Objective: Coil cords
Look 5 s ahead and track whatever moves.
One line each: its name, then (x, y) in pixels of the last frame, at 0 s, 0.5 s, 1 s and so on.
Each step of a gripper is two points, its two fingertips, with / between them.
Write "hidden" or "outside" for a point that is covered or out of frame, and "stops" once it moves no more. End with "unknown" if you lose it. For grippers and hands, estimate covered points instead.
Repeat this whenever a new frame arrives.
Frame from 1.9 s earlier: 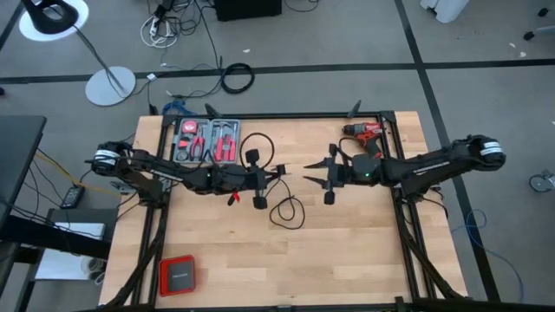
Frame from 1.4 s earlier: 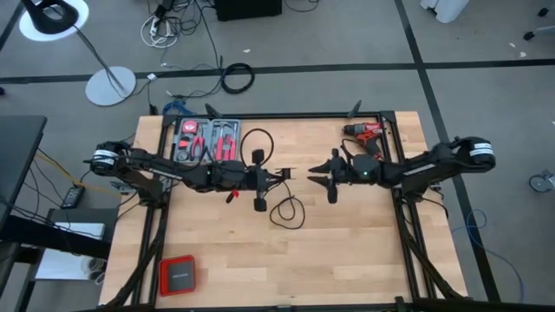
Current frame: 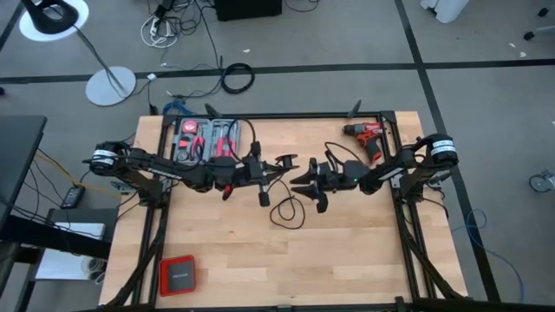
black spool: (286, 162) (285, 159) (284, 158) (288, 157) (289, 157) (287, 159) (281, 165) (277, 169) (277, 182) (280, 189) (282, 188)
robot's left gripper: (289, 169)/(289, 169) (289, 166)/(289, 166) (289, 163)/(289, 163) (292, 162)/(292, 162) (292, 162)/(292, 162) (291, 163)/(291, 163) (278, 172)/(278, 172) (277, 179)/(277, 179) (276, 192)/(276, 192) (277, 200)/(277, 200) (279, 198)/(279, 198)
robot's right gripper: (291, 189)/(290, 182) (282, 185)/(281, 178) (278, 178)/(278, 171) (275, 176)/(275, 170) (276, 178)/(276, 175) (278, 174)/(278, 174) (291, 177)/(291, 177) (295, 181)/(294, 181) (291, 174)/(291, 174) (294, 174)/(294, 173) (282, 171)/(282, 170)

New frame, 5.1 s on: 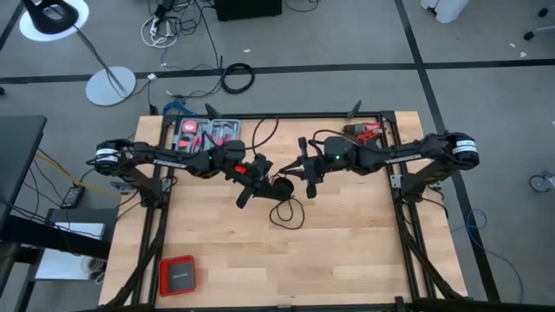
black spool: (283, 188) (284, 184) (284, 177) (284, 172) (284, 169) (284, 171) (287, 178) (284, 178) stops
robot's left gripper: (279, 198)/(279, 198) (282, 194)/(282, 194) (283, 187)/(283, 187) (284, 182)/(284, 182) (285, 180)/(285, 180) (284, 182)/(284, 182) (285, 187)/(285, 187) (280, 188)/(280, 188) (279, 193)/(279, 193) stops
robot's right gripper: (280, 172)/(280, 171) (278, 174)/(278, 173) (278, 178)/(278, 177) (279, 179)/(278, 178) (279, 178)/(278, 175) (280, 173)/(279, 169) (294, 181)/(293, 177) (299, 192)/(299, 188) (302, 185)/(301, 182) (308, 182)/(308, 179) (300, 183)/(299, 177)

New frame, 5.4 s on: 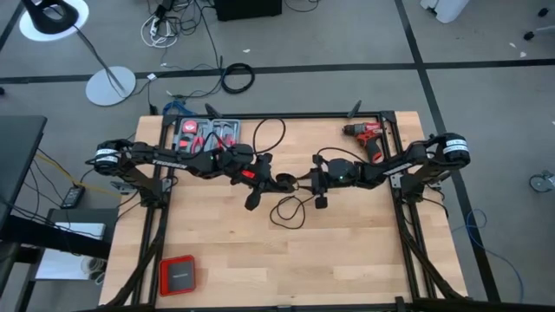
black spool: (285, 182) (285, 181) (284, 181) (281, 183) (283, 185) (287, 190) (290, 188) (291, 184) (293, 182) (295, 180) (298, 179)
robot's left gripper: (283, 191)/(283, 191) (283, 191)/(283, 191) (283, 191)/(283, 191) (278, 193)/(278, 193) (280, 199)/(280, 199) (284, 203)/(284, 203) (286, 197)/(286, 197) (292, 190)/(292, 190) (294, 187)/(294, 187) (296, 188)/(296, 188) (300, 186)/(300, 186)
robot's right gripper: (297, 186)/(297, 180) (296, 184)/(296, 179) (296, 183)/(296, 182) (302, 188)/(302, 188) (301, 180)/(301, 180) (289, 174)/(289, 174) (281, 173)/(281, 172) (283, 178)/(283, 178) (286, 179)/(286, 179) (291, 180)/(291, 179) (293, 172)/(292, 171)

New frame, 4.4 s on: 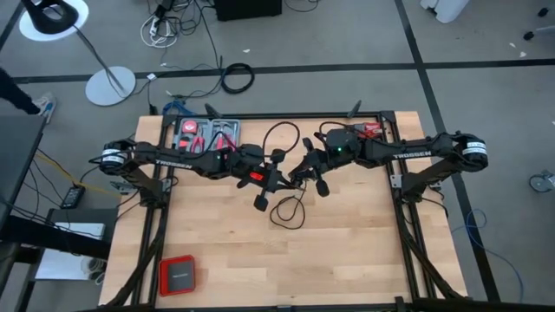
robot's right gripper: (291, 179)/(290, 177) (293, 177)/(292, 176) (296, 172)/(295, 171) (297, 180)/(296, 178) (298, 181)/(296, 178) (297, 179)/(296, 176) (300, 177)/(300, 171) (293, 180)/(293, 173) (294, 179)/(294, 178) (307, 191)/(306, 191) (315, 187)/(315, 187)

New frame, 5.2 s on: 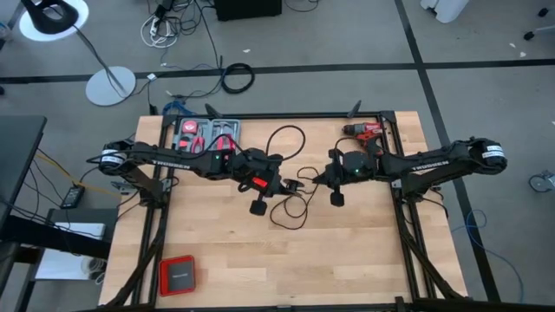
black spool: (292, 186) (296, 191) (299, 194) (301, 195) (304, 196) (303, 193) (298, 188) (290, 188) (286, 194) (284, 204) (285, 201)
robot's left gripper: (289, 194)/(289, 194) (292, 198)/(292, 198) (295, 202)/(295, 202) (298, 202)/(298, 202) (303, 203)/(303, 203) (303, 201)/(303, 201) (293, 193)/(293, 193) (286, 193)/(286, 193) (277, 203)/(277, 203) (279, 210)/(279, 210) (280, 209)/(280, 209)
robot's right gripper: (313, 181)/(313, 181) (307, 176)/(307, 175) (300, 170)/(300, 170) (296, 182)/(296, 181) (302, 187)/(302, 187) (310, 197)/(310, 196) (315, 207)/(315, 207) (320, 204)/(320, 204) (324, 195)/(324, 195) (310, 193)/(310, 192) (315, 192)/(315, 192)

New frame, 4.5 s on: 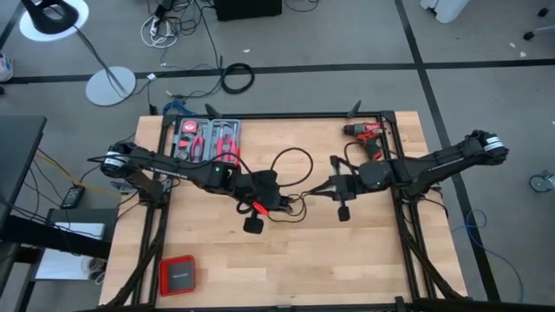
black spool: (284, 204) (285, 201) (286, 198) (287, 198) (293, 205) (296, 206) (295, 207) (295, 207) (295, 203) (296, 200) (297, 198)
thin black cord: (290, 208) (291, 209) (292, 210) (290, 210) (288, 210) (288, 209) (287, 211) (286, 217) stops
robot's left gripper: (279, 210)/(279, 210) (280, 209)/(280, 209) (282, 204)/(282, 204) (282, 206)/(282, 206) (288, 211)/(288, 211) (290, 213)/(290, 213) (292, 215)/(292, 215) (292, 212)/(292, 212) (290, 205)/(290, 205) (292, 202)/(292, 202) (297, 201)/(297, 201)
robot's right gripper: (310, 193)/(310, 192) (315, 192)/(315, 192) (323, 205)/(323, 205) (312, 193)/(312, 193) (293, 191)/(293, 190) (289, 191)/(289, 191) (286, 197)/(286, 197) (294, 206)/(294, 206) stops

